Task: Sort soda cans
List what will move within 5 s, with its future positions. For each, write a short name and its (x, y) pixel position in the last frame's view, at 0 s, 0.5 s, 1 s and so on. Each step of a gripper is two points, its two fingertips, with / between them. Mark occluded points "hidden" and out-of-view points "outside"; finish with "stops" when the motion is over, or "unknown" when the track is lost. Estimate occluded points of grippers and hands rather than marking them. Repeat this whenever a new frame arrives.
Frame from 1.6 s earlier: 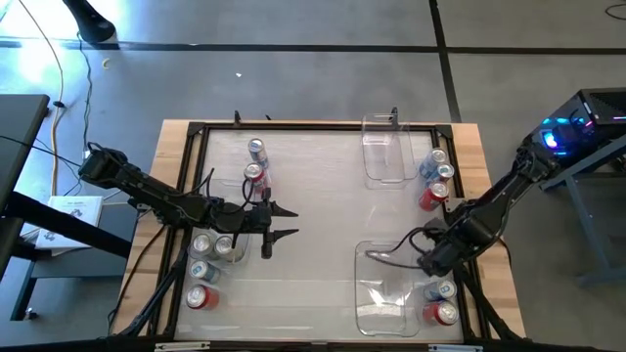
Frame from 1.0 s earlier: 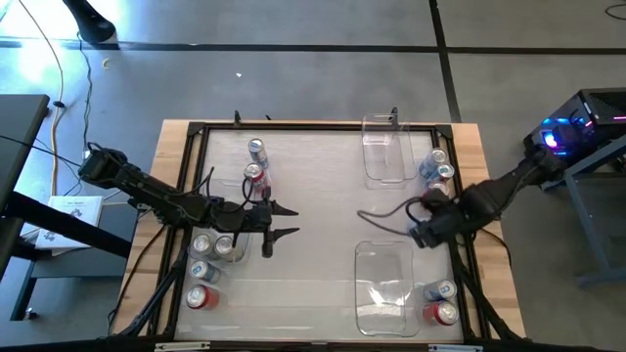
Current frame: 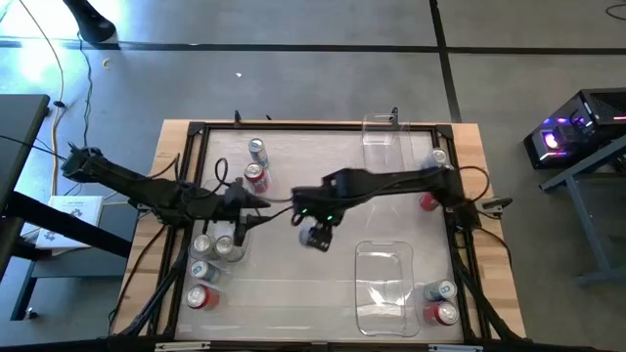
silver soda can: (309, 235) (305, 237) (301, 239) (296, 241) (296, 241) (297, 240) (298, 240) (300, 239) (277, 219) (236, 198) (223, 204)
robot's left gripper: (270, 207)/(272, 218) (270, 206)/(272, 218) (270, 207)/(272, 218) (270, 207)/(272, 218) (274, 224)/(272, 238) (297, 238)/(290, 256) (303, 226)/(293, 248) (303, 227)/(298, 246) (283, 201)/(285, 221) (220, 179)/(229, 195) (212, 195)/(223, 209)
robot's right gripper: (318, 239)/(324, 223) (321, 253)/(326, 237) (313, 252)/(316, 234) (309, 252)/(311, 232) (328, 253)/(327, 230) (345, 269)/(351, 243) stops

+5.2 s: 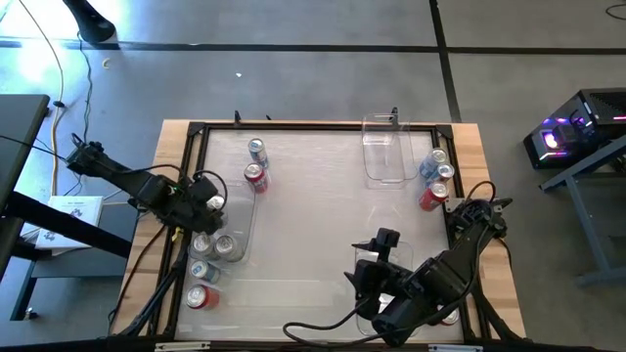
silver soda can: (218, 206) (218, 211) (218, 215) (216, 219) (215, 221) hidden hidden hidden (203, 238) stops
robot's left gripper: (211, 199)/(222, 213) (211, 205)/(221, 219) (211, 212)/(221, 226) (211, 214)/(221, 230) (212, 213)/(221, 230) (213, 219)/(218, 239) (211, 219)/(216, 238) (209, 221)/(216, 237) (209, 224)/(216, 243) (205, 220)/(213, 239) (213, 218)/(217, 239)

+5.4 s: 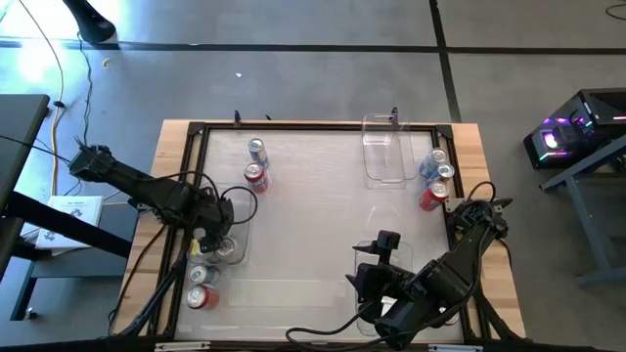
robot's left gripper: (216, 214)/(220, 235) (200, 213)/(209, 229) (198, 217)/(207, 236) (196, 213)/(206, 232) (221, 187)/(229, 207) (261, 191)/(264, 216) (276, 197)/(278, 223) stops
robot's right gripper: (347, 273)/(354, 247) (347, 273)/(354, 247) (347, 273)/(354, 247) (347, 273)/(354, 247) (350, 276)/(352, 251) (380, 206)/(392, 187) (424, 163)/(444, 156) (436, 154)/(454, 146) (428, 151)/(448, 144) (428, 156)/(449, 148) (428, 162)/(448, 152)

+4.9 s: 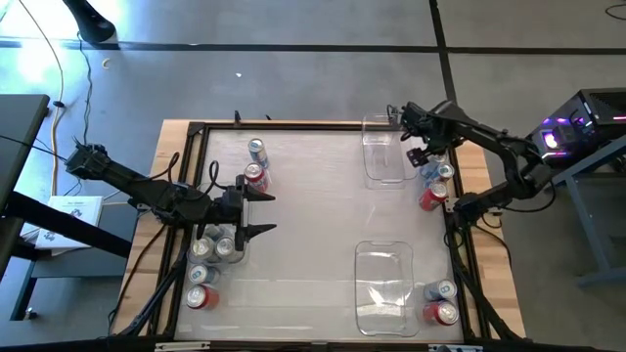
silver soda can: (432, 162) (432, 162) (432, 162) (428, 139) hidden hidden hidden hidden (314, 242) stops
robot's left gripper: (276, 199)/(277, 225) (276, 199)/(277, 225) (276, 199)/(277, 224) (276, 198)/(277, 224) (276, 196)/(278, 222) (273, 191)/(278, 216) (272, 190)/(277, 214) (273, 193)/(277, 217) (280, 224)/(275, 250) (313, 246)/(298, 268) (322, 233)/(309, 253)
robot's right gripper: (428, 161)/(448, 151) (426, 166)/(445, 155) (428, 166)/(443, 157) (429, 138)/(447, 131) (386, 146)/(402, 135) (322, 246)/(329, 228) (323, 244)/(329, 226) (317, 244)/(325, 222) (330, 241)/(334, 214) (358, 258)/(370, 234) (353, 256)/(367, 234)

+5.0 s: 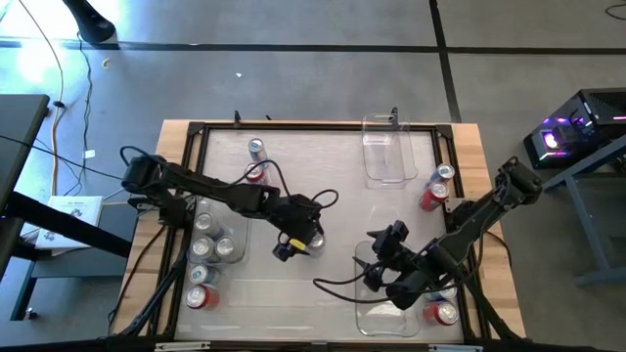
silver soda can: (315, 242) (315, 242) (316, 242) (316, 242) (270, 211) (233, 190) (230, 209) (230, 217) stops
robot's left gripper: (322, 233)/(309, 253) (325, 238)/(312, 259) (323, 230)/(313, 252) (321, 231)/(317, 252) (279, 178)/(291, 194) (227, 179)/(241, 190) (228, 201)/(241, 212) (225, 207)/(240, 221) (225, 211)/(238, 226) (229, 205)/(241, 221) (253, 202)/(261, 223)
robot's right gripper: (353, 256)/(367, 234) (352, 257)/(366, 235) (351, 258)/(365, 236) (351, 259)/(365, 236) (351, 258)/(365, 235) (351, 256)/(364, 232) (351, 256)/(364, 232) (350, 254)/(364, 230) (350, 254)/(363, 230) (350, 251)/(364, 227) (378, 255)/(396, 237)

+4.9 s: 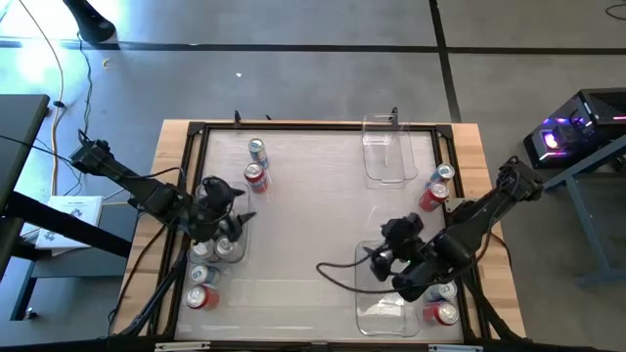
red soda can: (256, 178) (256, 178) (256, 178) (257, 178) (260, 178) (290, 193) (322, 209) (322, 216) stops
robot's left gripper: (246, 193)/(257, 213) (246, 183)/(257, 201) (243, 170)/(252, 190) (245, 162)/(256, 180) (250, 168)/(258, 185) (278, 182)/(284, 196) (315, 197)/(319, 215) (321, 202)/(323, 223) (296, 198)/(301, 220) (278, 197)/(286, 216) (281, 196)/(290, 215)
robot's right gripper: (365, 247)/(382, 227) (395, 259)/(416, 244) (389, 254)/(409, 238) (386, 254)/(405, 236) (383, 254)/(401, 235) (378, 245)/(397, 227) (374, 235)/(394, 219) (365, 238)/(383, 220) (324, 234)/(332, 209) (316, 224)/(319, 201) (315, 227)/(318, 206)

